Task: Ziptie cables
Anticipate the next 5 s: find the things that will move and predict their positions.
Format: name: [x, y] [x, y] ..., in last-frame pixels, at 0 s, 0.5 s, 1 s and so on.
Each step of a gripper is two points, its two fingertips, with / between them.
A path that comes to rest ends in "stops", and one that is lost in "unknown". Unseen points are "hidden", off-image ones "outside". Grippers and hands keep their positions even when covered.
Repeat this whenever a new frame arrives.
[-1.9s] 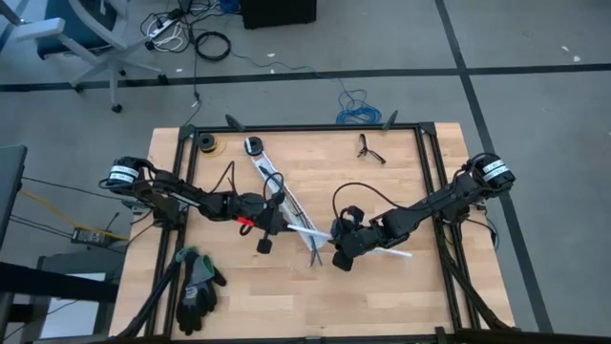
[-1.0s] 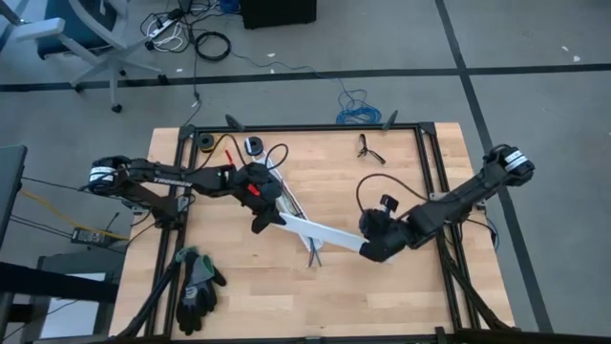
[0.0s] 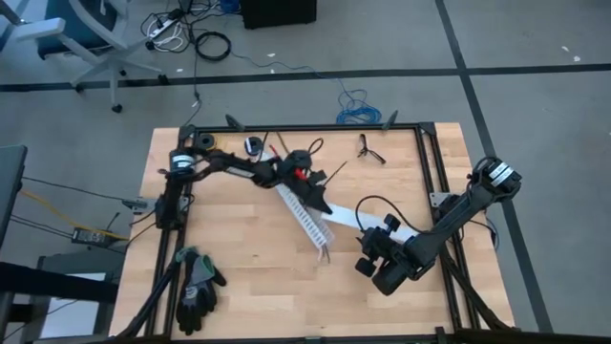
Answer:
white duct cover strip: [376, 226] [378, 219] [379, 213] [380, 204] [375, 191] stops
white slotted cable duct: [294, 203] [295, 197] [296, 191] [294, 186] stops
bundle of coloured wires: [302, 209] [303, 203] [305, 197] [304, 193] stops
black zip tie: [329, 179] [326, 172] [323, 164] [323, 160] [321, 161] [316, 161] [312, 161] [315, 160] stops
robot's left gripper: [332, 214]/[332, 214] [335, 196]/[335, 196] [335, 195]/[335, 195] [331, 182]/[331, 182] [325, 175]/[326, 175] [322, 171]/[327, 173] [319, 169]/[324, 171] [325, 167]/[330, 169] [326, 158]/[329, 164] [315, 168]/[318, 176] [282, 175]/[286, 180]

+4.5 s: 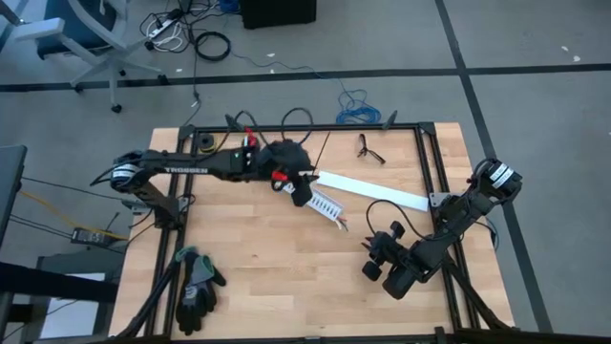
black zip tie: [319, 159] [319, 159] [319, 159] [319, 159] [306, 185] [299, 202] [299, 203] [299, 203] [299, 203] hidden hidden
robot's left gripper: [315, 168]/[318, 176] [282, 175]/[286, 180] [267, 156]/[272, 161] [267, 152]/[272, 156] [264, 158]/[270, 162] [268, 157]/[273, 162] [264, 180]/[267, 186] [284, 217]/[284, 226] [316, 225]/[315, 235] [323, 214]/[322, 223] [322, 208]/[320, 218]

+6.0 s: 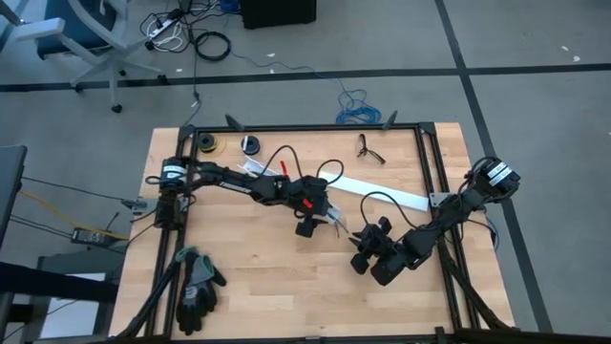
white slotted cable duct: [291, 191] [292, 187] [292, 184] [292, 185] [293, 186] [296, 186] [299, 186] stops
bundle of coloured wires: [302, 196] [303, 192] [305, 189] [305, 189] [307, 190] [309, 190] [312, 189] stops
robot's left gripper: [331, 208]/[327, 223] [333, 198]/[329, 212] [332, 193]/[330, 208] [335, 194]/[335, 209] [336, 201]/[335, 218] [339, 206]/[338, 225] [343, 190]/[341, 209] [339, 200]/[337, 217] [331, 210]/[329, 229] [314, 203]/[314, 223] [292, 222]/[294, 242]
robot's right gripper: [349, 238]/[352, 235] [349, 238]/[352, 235] [349, 238]/[352, 235] [349, 239]/[352, 235] [349, 239]/[351, 235] [349, 239]/[351, 235] [348, 239]/[351, 235] [348, 239]/[351, 235] [349, 242]/[352, 239] [363, 253]/[365, 250] [374, 261]/[377, 257]

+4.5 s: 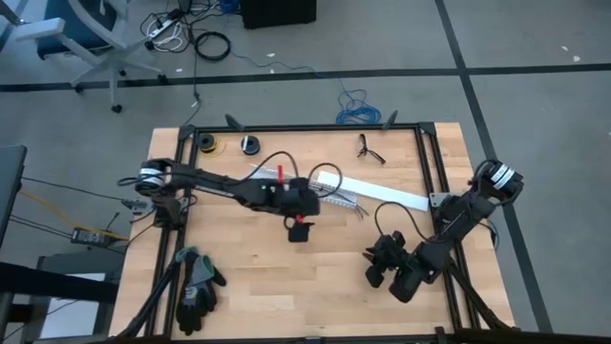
black zip tie: [322, 199] [322, 199] [322, 199] [322, 199] [322, 199] hidden hidden [322, 166] stops
robot's left gripper: [314, 203]/[314, 223] [292, 222]/[294, 242] [269, 233]/[274, 251] [298, 242]/[299, 262] [334, 245]/[332, 263] [357, 209]/[355, 227] [349, 187]/[346, 203] [339, 188]/[335, 203] [345, 191]/[341, 207] [350, 196]/[345, 212] [357, 186]/[354, 203]
robot's right gripper: [363, 253]/[365, 250] [374, 261]/[377, 257] [376, 263]/[379, 260] [376, 263]/[378, 259] [380, 269]/[382, 265] [381, 270]/[383, 267] [378, 265]/[380, 262] [374, 259]/[376, 256] [372, 255]/[375, 252] stops

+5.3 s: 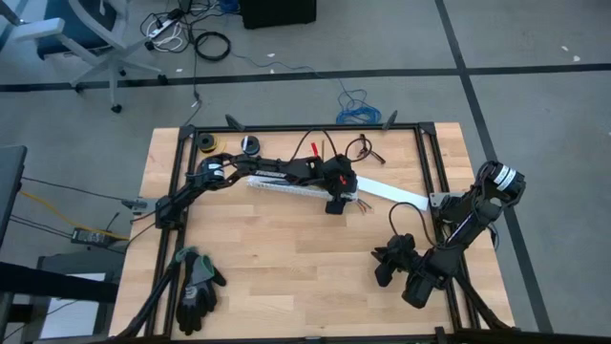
white slotted cable duct: [303, 185] [301, 185] [300, 185] [298, 184] [285, 187] [272, 189] [267, 190] stops
bundle of coloured wires: [317, 187] [316, 187] [314, 186] [312, 185] [299, 188] [286, 190] [281, 190] stops
robot's left gripper: [354, 183]/[351, 199] [349, 183]/[348, 199] [342, 180]/[342, 195] [337, 183]/[337, 197] [322, 181]/[323, 196] [306, 182]/[308, 196] [300, 186]/[302, 200] [302, 184]/[304, 198] [301, 182]/[304, 195] [310, 174]/[313, 188] [315, 173]/[319, 188]
robot's right gripper: [372, 253]/[374, 250] [370, 246]/[372, 243] [369, 209]/[373, 206] [376, 199]/[380, 196] [377, 196]/[380, 193] [347, 186]/[350, 183] [344, 168]/[346, 165] [332, 167]/[333, 164] [331, 166]/[335, 158] stops

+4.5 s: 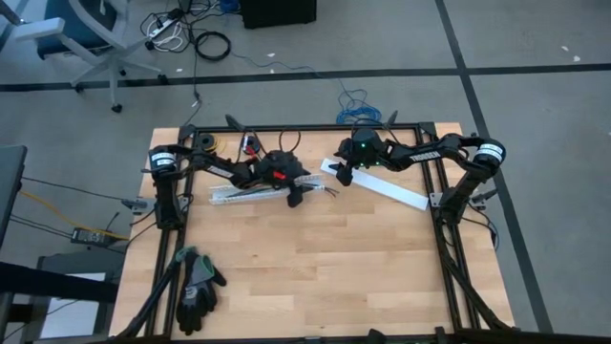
bundle of coloured wires: [281, 188] [281, 190] [281, 191] [281, 193] [283, 196] stops
robot's left gripper: [310, 174]/[313, 188] [315, 173]/[319, 188] [314, 181]/[317, 194] [314, 185]/[317, 198] [319, 187]/[321, 201] [320, 190]/[321, 205] stops

